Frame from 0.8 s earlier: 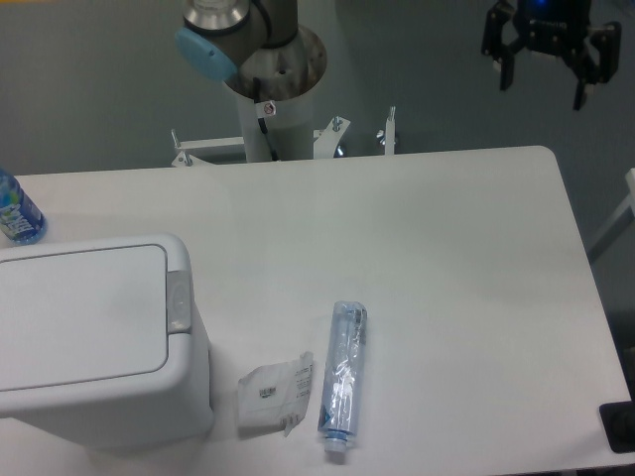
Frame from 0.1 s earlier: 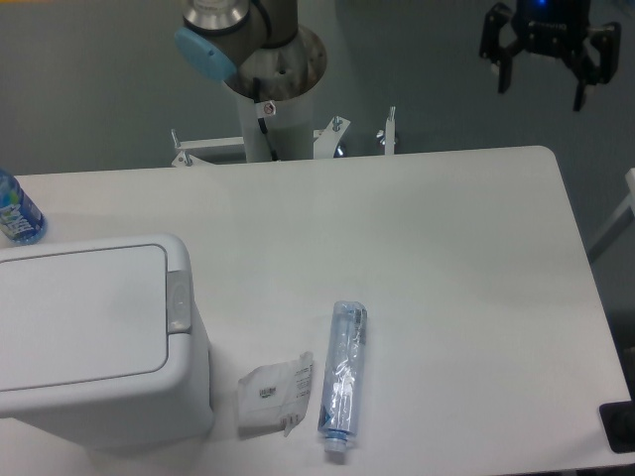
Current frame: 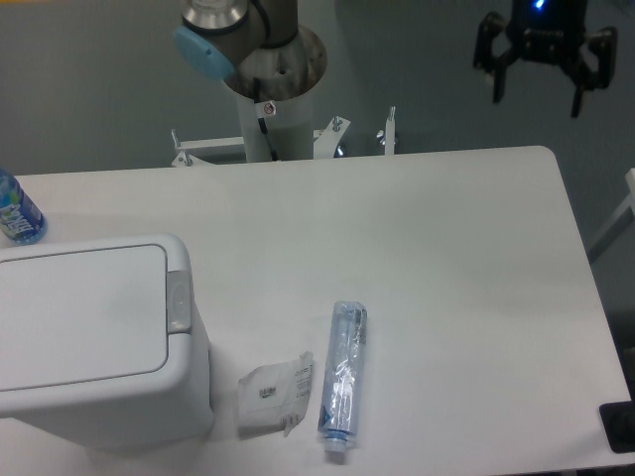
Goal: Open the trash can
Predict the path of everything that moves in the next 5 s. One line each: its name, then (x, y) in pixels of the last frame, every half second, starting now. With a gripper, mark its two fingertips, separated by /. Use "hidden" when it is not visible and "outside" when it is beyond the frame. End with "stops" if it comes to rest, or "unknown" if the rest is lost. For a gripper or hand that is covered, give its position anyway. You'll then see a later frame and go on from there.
white trash can lid: (81, 316) (81, 316) (81, 316) (81, 316) (81, 316) (81, 316) (81, 316) (81, 316) (45, 303) (3, 290) (4, 303)
gripper: (578, 105)/(506, 92) (529, 154)/(452, 149) (403, 212)/(328, 213) (313, 259)/(236, 262) (270, 296)/(191, 298) (261, 303)/(182, 303) (262, 310)/(184, 310) (262, 311)/(184, 312) (262, 312)/(185, 313) (264, 313)/(187, 315) (272, 310)/(187, 312)

